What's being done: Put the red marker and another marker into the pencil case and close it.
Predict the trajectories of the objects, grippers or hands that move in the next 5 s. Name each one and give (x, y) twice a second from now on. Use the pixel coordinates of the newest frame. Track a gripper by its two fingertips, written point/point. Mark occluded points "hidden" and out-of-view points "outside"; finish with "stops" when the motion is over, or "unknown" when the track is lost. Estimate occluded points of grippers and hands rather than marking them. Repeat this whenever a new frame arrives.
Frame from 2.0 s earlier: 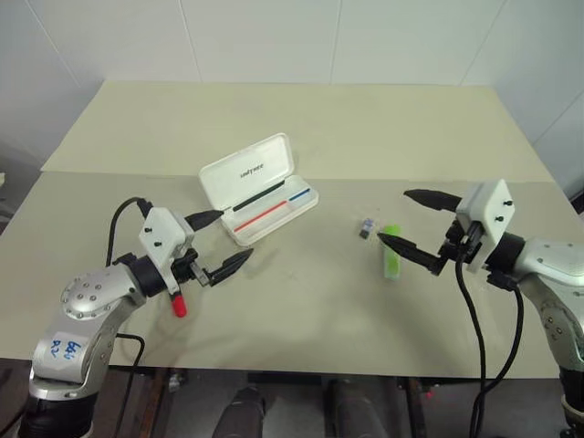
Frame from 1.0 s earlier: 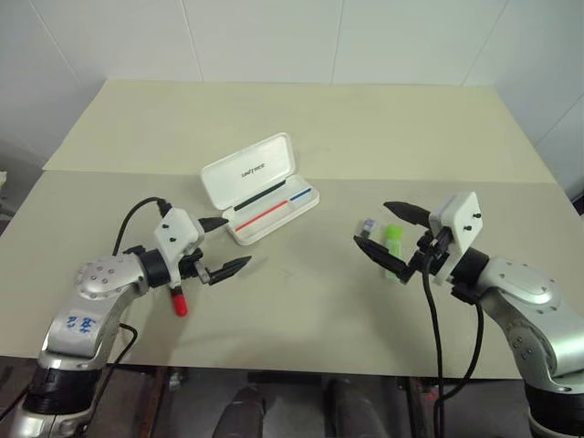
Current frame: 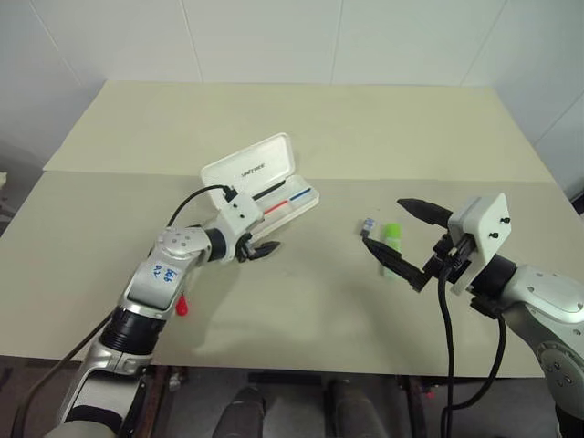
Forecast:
white pencil case: (258, 189) (258, 189) (296, 214) (284, 250) stops
black marker with red cap: (172, 287) (172, 287) (172, 287) (172, 287) (174, 283) (174, 283) (174, 283) (174, 283) (172, 284) (164, 281) (183, 195)
left gripper: (266, 219)/(280, 243) (267, 232)/(274, 240) (282, 257)/(287, 265) (256, 290)/(257, 297) (270, 282)/(267, 304) (254, 273)/(255, 301) (170, 267)/(209, 279) (150, 278)/(191, 277) (161, 281)/(185, 278) (159, 279)/(171, 276) (183, 187)/(194, 193)
right gripper: (397, 201)/(361, 237) (399, 193)/(360, 229) (400, 196)/(360, 231) (402, 208)/(368, 243) (401, 206)/(365, 243) (370, 215)/(341, 255) (356, 228)/(341, 280) (352, 228)/(340, 279) (360, 214)/(344, 265) (360, 207)/(342, 256) (365, 200)/(344, 246)

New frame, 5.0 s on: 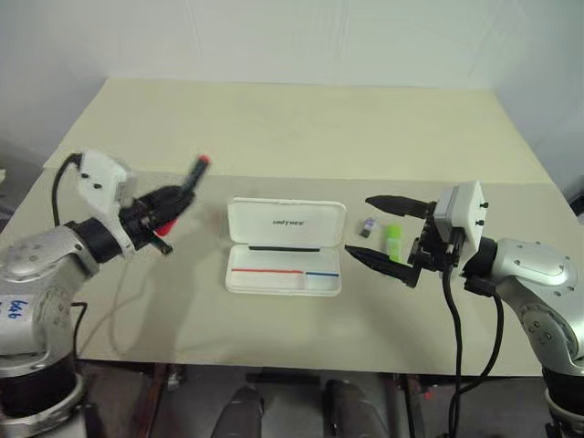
white pencil case: (283, 247) (283, 247) (283, 247) (283, 247) (281, 247) (275, 248) (270, 248) (272, 248) (275, 248) (268, 248) (268, 248)
black marker with red cap: (183, 195) (264, 261) (282, 259) (283, 263) (282, 266) (278, 266) (275, 266) (277, 266) (279, 266) (274, 266) (274, 266)
green highlighter: (391, 252) (391, 252) (391, 252) (389, 251) (387, 250) (384, 249) (381, 248) (389, 243) (399, 237) (423, 174) (318, 224)
small purple eraser: (366, 228) (366, 228) (366, 228) (366, 228) (364, 228) (359, 226) (354, 224) (355, 224) (357, 224) (349, 224) (349, 224)
left gripper: (183, 187)/(194, 193) (270, 254)/(270, 267) (292, 250)/(292, 264) (295, 247)/(293, 275) (289, 236)/(287, 280) (276, 227)/(273, 276) (263, 218)/(260, 272) (264, 220)/(265, 271) (264, 220)/(270, 270) (252, 225)/(257, 273) (211, 232)/(215, 280)
right gripper: (365, 200)/(344, 246) (384, 201)/(358, 245) (404, 201)/(370, 243) (404, 194)/(368, 236) (406, 203)/(369, 236) (408, 233)/(371, 253) (411, 263)/(373, 269) (407, 260)/(381, 265) (408, 257)/(394, 261) (435, 203)/(417, 206) (349, 239)/(336, 256)

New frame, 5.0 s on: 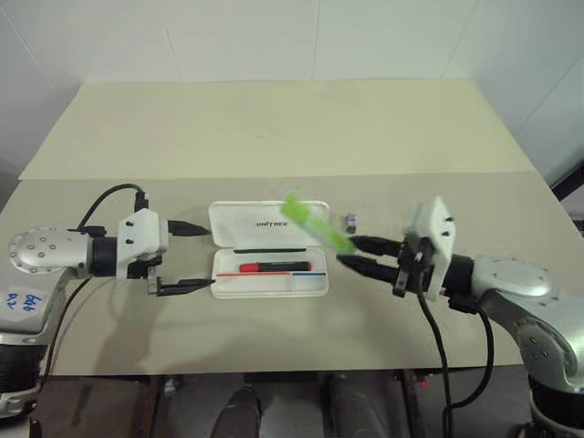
green highlighter: (318, 224) (261, 276) (255, 286) stops
small purple eraser: (349, 224) (349, 224) (349, 224) (349, 224) (349, 224) (354, 224) (354, 224) (353, 224) (349, 224) (376, 216) (390, 224)
left gripper: (211, 232)/(215, 280) (197, 235)/(202, 284) (198, 234)/(203, 282) (203, 234)/(208, 281) (204, 233)/(211, 280) (213, 230)/(222, 277) (229, 226)/(239, 273) (228, 223)/(238, 270) (230, 221)/(240, 267) (233, 219)/(244, 266) (235, 219)/(245, 265)
right gripper: (349, 239)/(336, 256) (293, 268)/(288, 291) (279, 277)/(277, 297) (277, 272)/(276, 292) (275, 264)/(275, 304) (360, 218)/(338, 242) (365, 222)/(333, 236) (367, 222)/(337, 229) (363, 224)/(336, 231) (385, 219)/(372, 223) (398, 225)/(386, 232)

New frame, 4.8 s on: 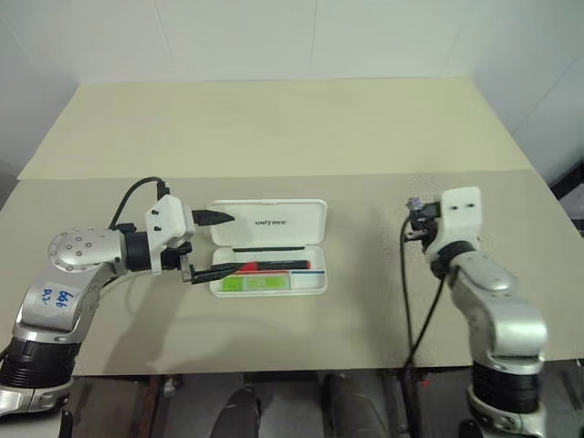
white pencil case: (267, 247) (271, 247) (274, 247) (274, 247) (274, 247) (274, 247) (274, 247) (274, 247) (277, 245) (275, 250) (274, 262)
small purple eraser: (416, 207) (351, 250) (311, 277) (308, 276) (311, 279) (314, 282) stops
left gripper: (235, 218)/(245, 265) (235, 219)/(245, 266) (234, 221)/(244, 267) (232, 221)/(244, 267) (232, 221)/(244, 266) (226, 218)/(239, 264) (218, 214)/(231, 260) (213, 231)/(214, 235) (198, 183)/(199, 186) (208, 206)/(209, 210) (227, 234)/(228, 239)
right gripper: (425, 210)/(412, 214) (357, 248)/(349, 257) (316, 272)/(311, 284) (313, 271)/(308, 283) (311, 265)/(305, 287) (329, 248)/(318, 288) (344, 235)/(332, 288) (336, 245)/(330, 301) (331, 229)/(323, 283) (331, 224)/(320, 277) (331, 221)/(317, 272)

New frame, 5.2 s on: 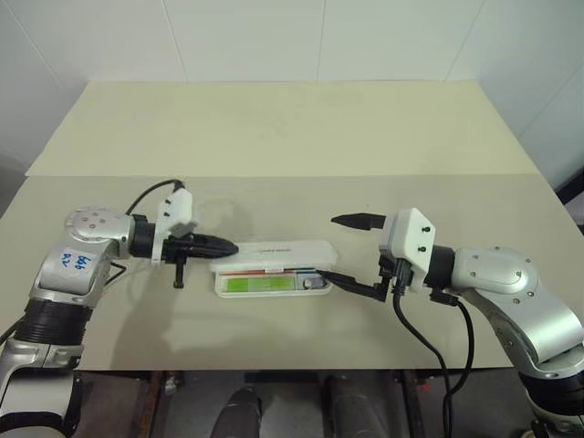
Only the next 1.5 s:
left gripper: (237, 246)/(238, 251) (243, 273)/(243, 277) (248, 274)/(248, 278) (230, 240)/(234, 272)

